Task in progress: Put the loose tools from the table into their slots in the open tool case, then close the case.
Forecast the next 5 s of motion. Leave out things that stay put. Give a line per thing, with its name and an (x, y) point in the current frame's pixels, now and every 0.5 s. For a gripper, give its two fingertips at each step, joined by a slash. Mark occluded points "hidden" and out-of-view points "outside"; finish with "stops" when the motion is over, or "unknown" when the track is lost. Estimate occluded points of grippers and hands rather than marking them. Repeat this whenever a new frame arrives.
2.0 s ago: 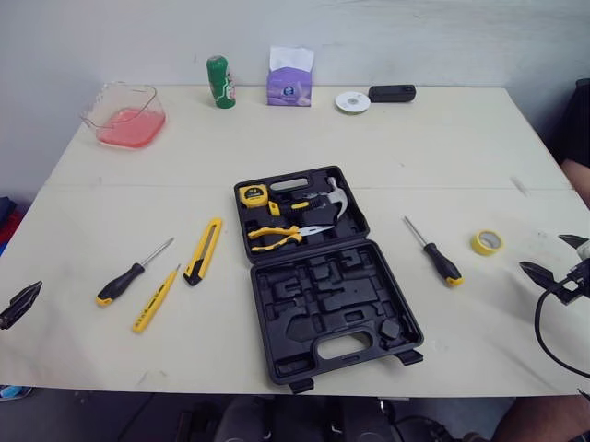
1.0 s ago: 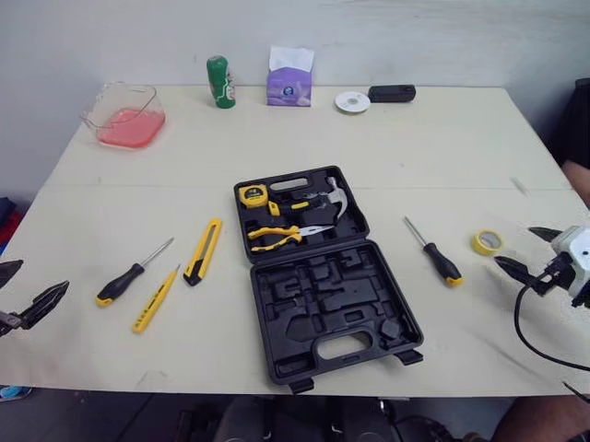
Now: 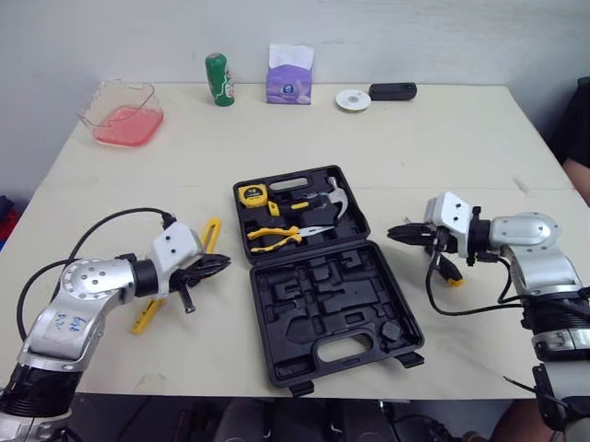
black plastic tool case: (324, 280) (328, 279) (328, 279) (322, 288) (336, 289) (330, 294) (330, 294) (326, 294) (320, 294) stops
black and yellow screwdriver: hidden (133, 273) (137, 270) (142, 266) (142, 267) (139, 268) (138, 267) (133, 272) (123, 279) stops
black and yellow screwdriver: (436, 255) (440, 256) (444, 257) (449, 260) (449, 260) (447, 259) (447, 258) (441, 256) (432, 252) stops
yellow voltage tester pen: (154, 302) (158, 299) hidden (167, 295) hidden hidden (163, 295) (158, 299) (149, 305) stops
left gripper: (230, 258)/(231, 263) (251, 267)/(251, 272) (261, 260)/(261, 266) (264, 254)/(263, 260) (267, 266)/(266, 272) (265, 266)/(264, 272) (201, 256)/(212, 268) (125, 237)/(154, 262) outside (0, 258)/(5, 274) (18, 254)/(62, 274)
right gripper: (387, 230)/(387, 236) (374, 228)/(373, 233) (374, 240)/(374, 245) (382, 264)/(382, 270) (386, 261)/(386, 266) (383, 265)/(383, 271) (448, 252)/(439, 267) (525, 227)/(502, 259) outside (575, 204)/(525, 234) (520, 177)/(478, 216)

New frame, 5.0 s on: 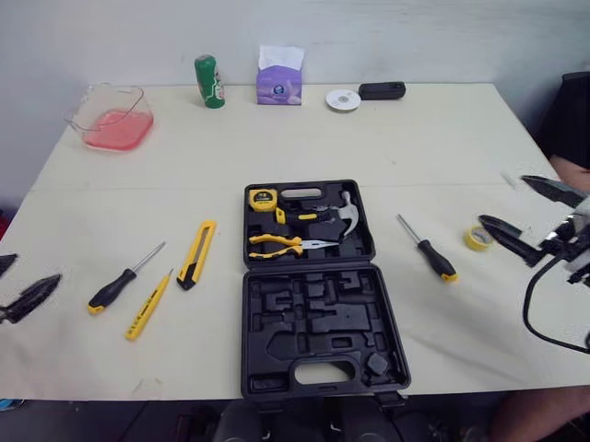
black and yellow screwdriver: (121, 282) (121, 282) (114, 285) (145, 257) (175, 229) (297, 254) (312, 283) (300, 279) stops
yellow voltage tester pen: (147, 308) (147, 308) (142, 311) (146, 308) (150, 305) (152, 303) (153, 302) (155, 301) (157, 300) (157, 300) hidden
left gripper: (18, 254)/(62, 274) (77, 269)/(111, 293) (98, 279)/(125, 303) (134, 254)/(151, 275) (170, 230)/(176, 248) (282, 252)/(278, 267) (298, 279)/(292, 294) (289, 276)/(283, 290) (290, 275)/(286, 289) (307, 253)/(302, 283) (310, 259)/(308, 277)
right gripper: (520, 177)/(478, 216) (408, 193)/(393, 250) (382, 220)/(376, 286) (396, 223)/(387, 285) (410, 225)/(399, 283) (428, 235)/(415, 291) (435, 250)/(422, 304) (431, 251)/(418, 304) (425, 243)/(410, 297) (417, 237)/(402, 291) (418, 233)/(403, 286)

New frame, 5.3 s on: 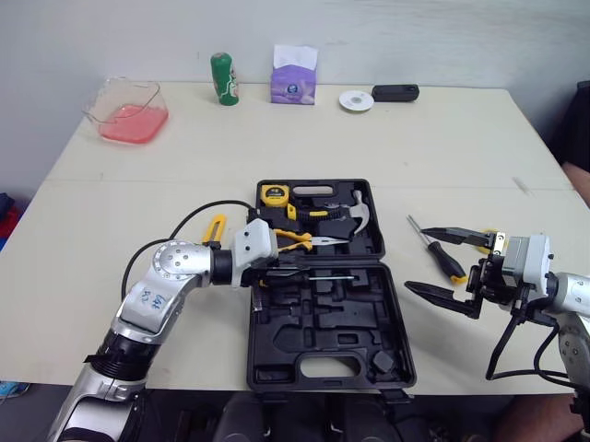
black and yellow screwdriver: (301, 278) (301, 279) (304, 281) (305, 283) (303, 284) (299, 286) (296, 287) stops
black and yellow screwdriver: (440, 253) (440, 253) (439, 256) (437, 257) (436, 256) (434, 256) stops
left gripper: (310, 268)/(309, 274) (311, 274)/(310, 279) (314, 275)/(313, 279) (314, 274)/(313, 279) (284, 269)/(288, 276) (150, 268)/(176, 282) (34, 273)/(80, 291) (19, 280)/(67, 296) (120, 237)/(155, 264) (244, 241)/(253, 292) (272, 259)/(279, 316)
right gripper: (419, 230)/(404, 284) (420, 231)/(404, 283) (421, 232)/(404, 283) (423, 237)/(406, 286) (444, 251)/(426, 295) (525, 270)/(512, 300) (588, 293)/(581, 312) (588, 313)/(577, 333) (565, 272)/(519, 290) (487, 255)/(448, 275) (469, 261)/(433, 279)

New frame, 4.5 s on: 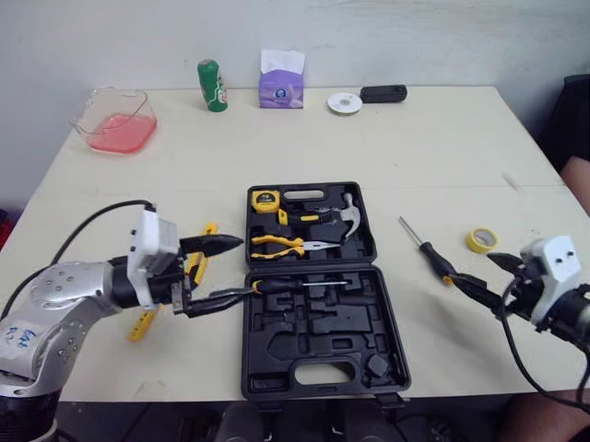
black and yellow screwdriver: (431, 255) (431, 255) (432, 254) (428, 250) (404, 216) (360, 274) (336, 301) (334, 296) stops
left gripper: (244, 241)/(253, 292) (272, 259)/(279, 316) (295, 274)/(299, 336) (296, 284)/(297, 343) (266, 270)/(275, 326) (247, 285)/(253, 342) (235, 293)/(242, 350) (234, 292)/(242, 347) (235, 290)/(244, 343) (235, 288)/(246, 340) (238, 281)/(250, 332)
right gripper: (487, 255)/(448, 275) (469, 261)/(433, 279) (454, 265)/(425, 279) (443, 260)/(430, 269) (423, 225)/(413, 240) (382, 268)/(380, 288) (357, 290)/(358, 310) (352, 285)/(352, 303) (358, 272)/(357, 301) (364, 259)/(362, 298) (334, 273)/(334, 291)

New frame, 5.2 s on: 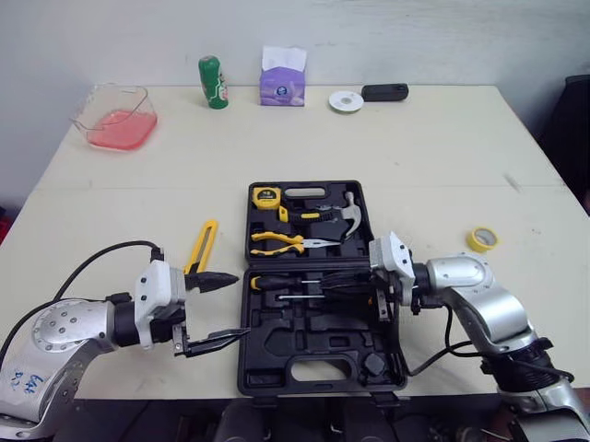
black plastic tool case: (318, 294) (318, 294) (316, 294) (312, 295) (310, 297) (311, 297) (308, 298) (306, 298) (304, 298) (309, 297) (318, 295)
black and yellow screwdriver: (294, 283) (294, 283) (293, 283) (289, 284) (287, 285) (286, 285) (284, 286) (282, 287) (280, 287) (285, 286) (294, 284)
yellow voltage tester pen: hidden hidden hidden hidden hidden (143, 312) (140, 315) (137, 317) (135, 318) (142, 313) (154, 303)
left gripper: (240, 278)/(252, 329) (241, 274)/(253, 326) (242, 277)/(254, 329) (242, 281)/(254, 332) (235, 280)/(248, 330) (176, 273)/(199, 315) (54, 279)/(97, 303) outside (6, 304)/(31, 319) (45, 288)/(93, 303) (103, 299)/(143, 315)
right gripper: (319, 282)/(320, 288) (323, 288)/(324, 294) (325, 290)/(326, 296) (319, 293)/(320, 299) (322, 290)/(323, 297) (381, 261)/(375, 273) (521, 229)/(489, 262) (586, 283)/(558, 302) (555, 261)/(513, 281) (488, 213)/(455, 247) (421, 219)/(401, 268)

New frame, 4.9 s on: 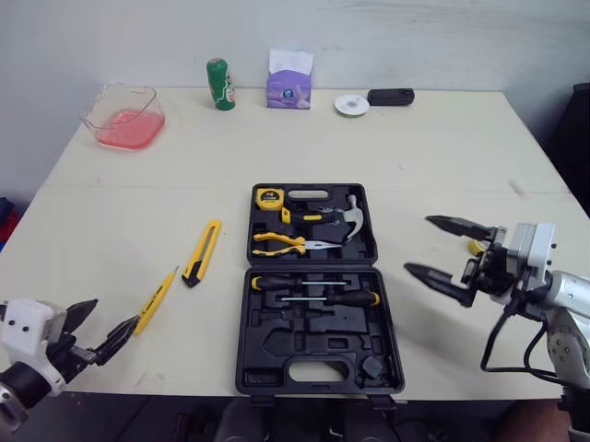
yellow voltage tester pen: (154, 303) (154, 303) (154, 303) (152, 301) (206, 271) (266, 286) (283, 306) (289, 316) (291, 313) (290, 310) (289, 308)
left gripper: (99, 299)/(140, 316) (121, 296)/(155, 310) (144, 293)/(170, 305) (151, 297)/(161, 302) (203, 266)/(208, 280) (263, 278)/(260, 295) (281, 297)/(276, 314) (286, 308)/(282, 323) (290, 306)/(285, 322) (288, 304)/(283, 319) (285, 302)/(280, 316)
right gripper: (425, 217)/(404, 265) (406, 227)/(392, 280) (386, 236)/(381, 296) (394, 240)/(388, 297) (405, 252)/(398, 306) (418, 273)/(410, 325) (421, 281)/(413, 333) (419, 282)/(411, 335) (415, 279)/(406, 332) (412, 276)/(403, 329) (411, 273)/(401, 326)

